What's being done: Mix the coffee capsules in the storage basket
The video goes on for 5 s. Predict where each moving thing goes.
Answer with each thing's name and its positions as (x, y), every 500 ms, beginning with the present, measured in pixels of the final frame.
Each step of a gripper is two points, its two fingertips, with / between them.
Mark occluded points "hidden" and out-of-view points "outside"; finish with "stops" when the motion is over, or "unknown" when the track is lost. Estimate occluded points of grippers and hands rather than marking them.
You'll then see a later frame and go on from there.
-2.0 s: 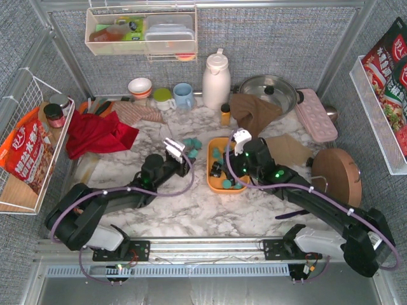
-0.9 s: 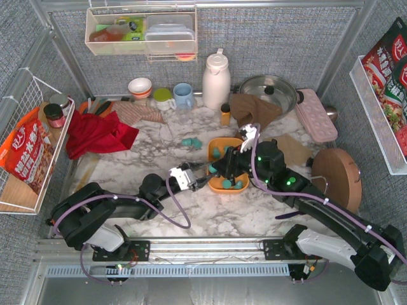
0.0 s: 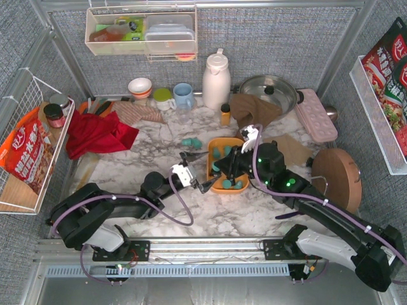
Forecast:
teal coffee capsule: (216, 166) hidden hidden (222, 153) stops
teal coffee capsule: (187, 142) (187, 142) hidden hidden hidden hidden hidden hidden hidden (187, 148) (203, 160)
robot's left gripper: (209, 153)/(222, 175) (189, 147)/(208, 159) (177, 144)/(199, 149) (173, 139)/(194, 141) (174, 137)/(192, 137) (180, 137)/(194, 137) (181, 141)/(193, 141) (182, 142)/(192, 142) (182, 143)/(191, 143) (183, 145)/(192, 147) (204, 158)/(211, 166)
robot's right gripper: (216, 163)/(220, 161) (230, 160)/(236, 158) (217, 146)/(224, 143) (222, 150)/(235, 146) (226, 161)/(240, 156) stops

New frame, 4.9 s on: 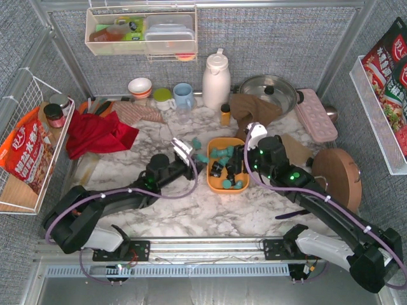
teal coffee capsule: (202, 158) (210, 170) hidden hidden hidden hidden hidden hidden hidden hidden hidden
robot's left gripper: (199, 156)/(207, 163) (209, 166)/(215, 176) (211, 167)/(217, 177) (209, 163)/(217, 178) (194, 154)/(211, 171) (180, 147)/(201, 154) (176, 137)/(198, 139) (183, 132)/(203, 129) (185, 142)/(201, 137) (189, 142)/(199, 139) (192, 141)/(200, 139)
robot's right gripper: (229, 161)/(242, 156) (216, 168)/(226, 163) (207, 173)/(215, 168) (210, 169)/(212, 168) (229, 169)/(235, 166) (235, 174)/(248, 168) (234, 170)/(248, 164) stops

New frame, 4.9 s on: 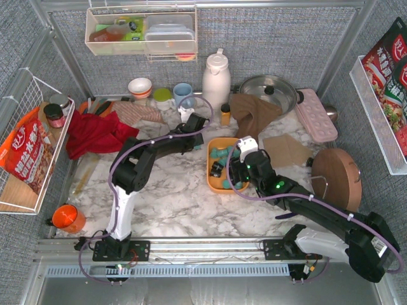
teal coffee capsule: (196, 144) (196, 144) (196, 145) (193, 146) hidden hidden (200, 173) (201, 174) stops
robot's left gripper: (192, 141)/(200, 140) (192, 141)/(199, 140) (193, 141)/(199, 140) (191, 141)/(197, 140) (190, 140)/(196, 140) (194, 153)/(199, 157) (206, 168)/(209, 175) (207, 169)/(211, 176) (208, 167)/(211, 174) (209, 168)/(212, 175) (207, 163)/(215, 180)
robot's right gripper: (232, 168)/(246, 163) (232, 168)/(246, 162) (232, 168)/(246, 162) (232, 168)/(246, 162) (232, 169)/(245, 163) (227, 166)/(241, 160) (217, 163)/(229, 158) (204, 171)/(214, 166) (202, 173)/(211, 168) (202, 173)/(208, 169) (204, 171)/(207, 170)

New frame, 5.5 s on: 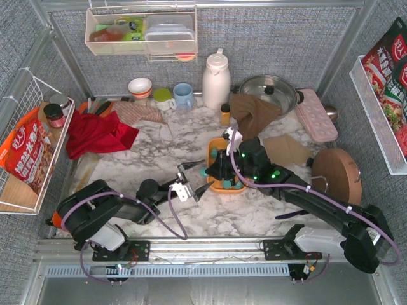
teal coffee capsule: (205, 172) (215, 166) hidden hidden hidden hidden (235, 182) stops
robot's left gripper: (205, 161)/(215, 181) (189, 156)/(205, 176) (165, 152)/(186, 161) (143, 164)/(166, 167) (137, 167)/(161, 169) stops
robot's right gripper: (206, 171)/(210, 169) (216, 166)/(220, 164) (233, 161)/(238, 159) (235, 162)/(239, 160) (232, 173)/(235, 170) (238, 179)/(242, 177) (233, 180)/(237, 177) (228, 178)/(241, 172) (247, 164)/(270, 157) (267, 165)/(290, 163) (265, 160)/(287, 160)

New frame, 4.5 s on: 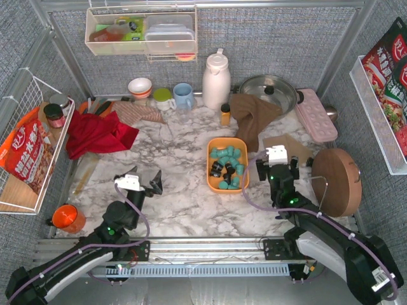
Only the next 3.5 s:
robot's left gripper: (138, 167)/(161, 170) (138, 167)/(161, 171) (116, 162)/(141, 159) (98, 171)/(119, 162) (95, 157)/(115, 148) stops
robot's right gripper: (265, 165)/(288, 163) (266, 161)/(288, 161) (268, 149)/(289, 150) (266, 154)/(287, 155) stops

